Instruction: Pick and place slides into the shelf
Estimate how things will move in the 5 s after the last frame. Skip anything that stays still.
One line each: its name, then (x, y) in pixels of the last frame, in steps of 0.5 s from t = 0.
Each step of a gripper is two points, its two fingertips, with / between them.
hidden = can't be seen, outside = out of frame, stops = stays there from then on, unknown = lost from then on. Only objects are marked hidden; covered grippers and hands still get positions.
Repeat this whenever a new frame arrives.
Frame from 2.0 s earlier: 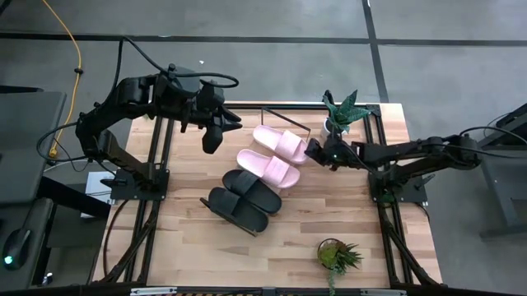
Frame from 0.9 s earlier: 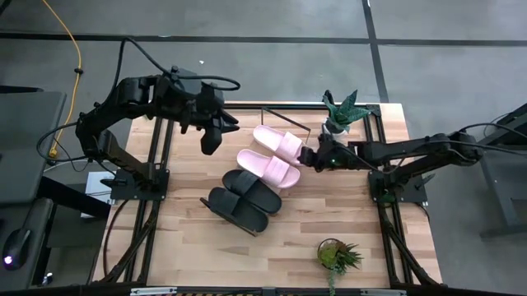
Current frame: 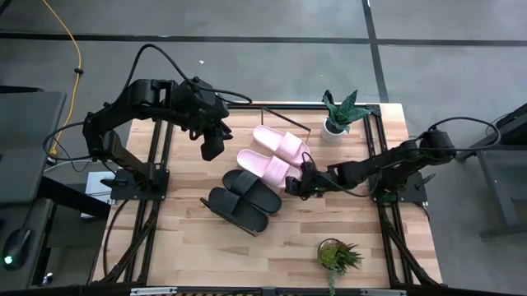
robot's left gripper: (230, 133)/(231, 137) (230, 132)/(231, 137) (221, 130)/(223, 134) (225, 143)/(226, 147) (224, 166)/(225, 170) (228, 157)/(229, 160) (229, 157)/(230, 160) (234, 155)/(236, 158) stops
robot's right gripper: (284, 191)/(288, 192) (287, 183)/(290, 183) (277, 184)/(279, 185) (281, 186)/(284, 186) (282, 184)/(285, 184) (282, 184)/(285, 185) (284, 185)/(287, 185) (287, 186)/(291, 187) (290, 185)/(293, 185) (292, 180)/(295, 180) (293, 176)/(297, 177)

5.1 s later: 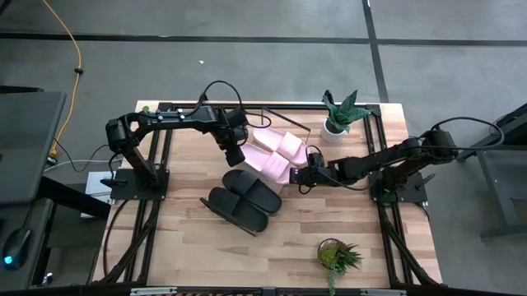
robot's left gripper: (236, 154)/(237, 157) (232, 155)/(233, 158) (225, 154)/(226, 157) (217, 135)/(219, 139) (201, 145)/(202, 146) (199, 141)/(199, 141) (195, 139)/(195, 139) (195, 134)/(195, 134) (203, 147)/(203, 147) (202, 153)/(202, 153) (209, 165)/(209, 165)
robot's right gripper: (293, 176)/(297, 177) (292, 176)/(297, 176) (302, 171)/(307, 171) (307, 164)/(310, 162) (316, 166)/(316, 166) (327, 149)/(327, 149) (339, 144)/(339, 144) (338, 147)/(338, 147) (341, 149)/(341, 149) (347, 149)/(347, 149) (355, 147)/(355, 147)

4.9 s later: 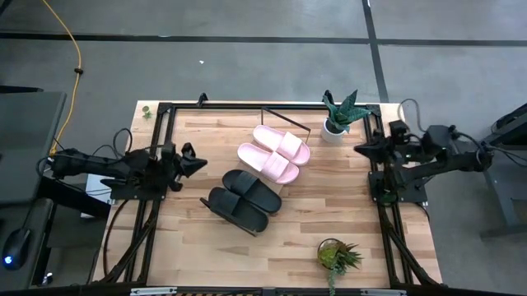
robot's left gripper: (207, 162)/(207, 162) (211, 173)/(211, 173) (209, 175)/(209, 175) (207, 179)/(207, 179) stops
robot's right gripper: (352, 148)/(352, 148) (365, 141)/(365, 141) (383, 131)/(383, 131) (404, 125)/(404, 125) (407, 135)/(407, 135) (370, 148)/(370, 148) (363, 156)/(363, 156) (353, 161)/(353, 161) (340, 153)/(340, 153) (335, 161)/(335, 161) (330, 165)/(330, 165)

